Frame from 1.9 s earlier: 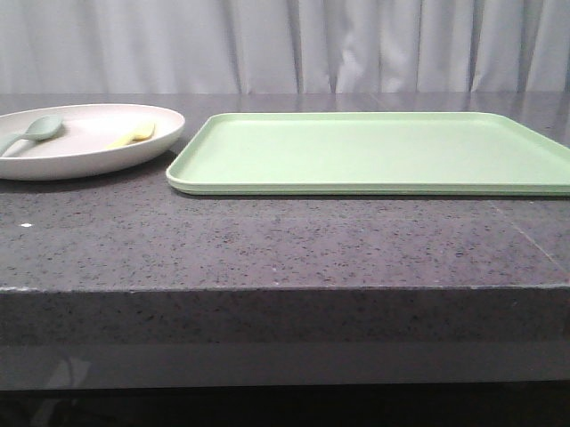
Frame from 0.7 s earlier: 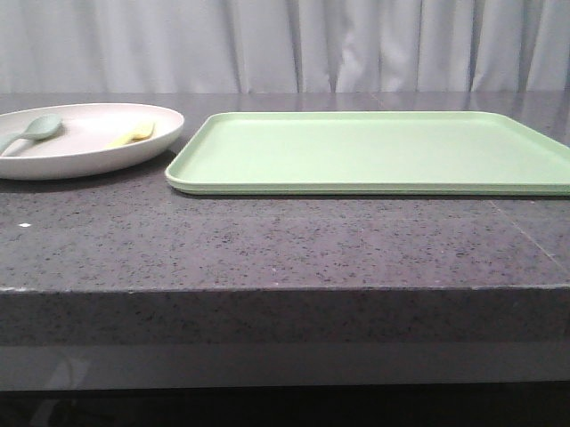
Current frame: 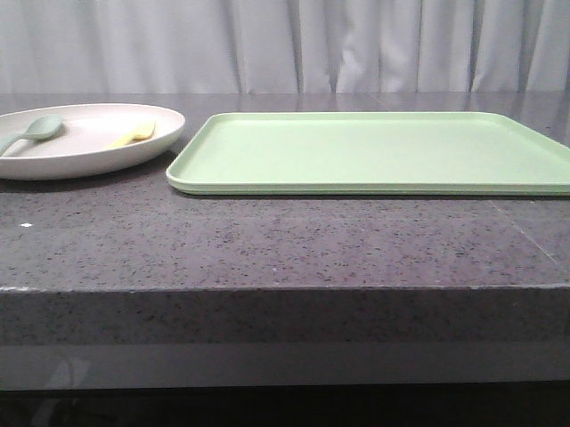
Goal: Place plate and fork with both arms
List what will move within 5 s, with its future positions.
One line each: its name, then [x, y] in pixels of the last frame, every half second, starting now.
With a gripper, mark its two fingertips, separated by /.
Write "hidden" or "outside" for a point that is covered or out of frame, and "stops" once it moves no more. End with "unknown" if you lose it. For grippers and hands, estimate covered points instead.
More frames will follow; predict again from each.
pale pink plate: [73, 141] [73, 141] [73, 141] [73, 141] [73, 141] [73, 141] [73, 141] [73, 141] [74, 141] [90, 120] [171, 88]
yellow fork: [126, 139] [126, 139] [126, 139] [126, 139] [126, 139] [126, 139] [126, 139] [126, 139] [127, 138] [144, 116] [225, 82]
grey-green spoon: [24, 136] [24, 136] [24, 136] [24, 136] [24, 136] [24, 136] [24, 136] [24, 136] [25, 135] [39, 117] [123, 88]
robot's left gripper: outside outside outside outside outside outside outside outside outside outside [70, 108]/[73, 106]

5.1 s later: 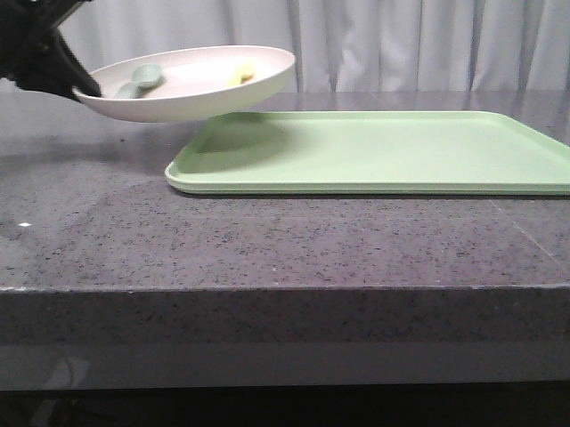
pale pink plate: [184, 84] [329, 66] [375, 125] [385, 137] stops
yellow fork: [238, 78] [372, 68] [415, 127] [426, 139] stops
grey-green spoon: [136, 85] [269, 60] [311, 119] [321, 131] stops
robot's left gripper: [91, 106]/[93, 104] [226, 75]/[228, 74] [276, 138]/[278, 136] [278, 142]/[293, 133] [248, 57]/[275, 44] outside outside outside outside stops
robot's right gripper: outside outside outside outside outside outside outside outside outside [509, 14]/[547, 11] [457, 60]/[493, 61]

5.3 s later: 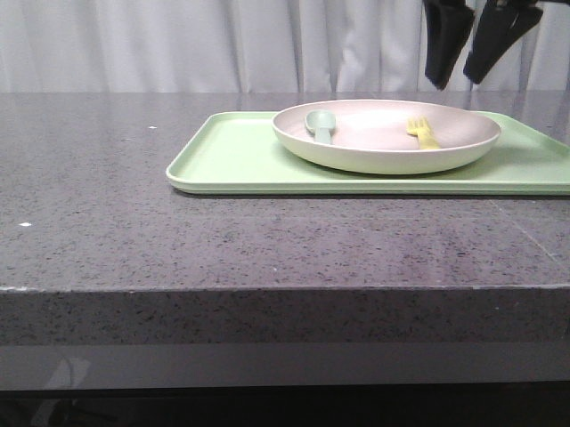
yellow fork: [427, 139] [427, 139] [427, 139] [425, 139] [432, 133] [466, 102] [501, 75] [538, 129] [529, 152] stops
robot's right gripper: [453, 71]/[488, 73] [427, 113]/[461, 116] [415, 131]/[448, 134] [417, 135]/[450, 138] [422, 138]/[439, 140] [428, 98]/[444, 100] [501, 67]/[518, 69] [535, 131]/[552, 133] [518, 143]/[545, 147] [543, 23]/outside outside

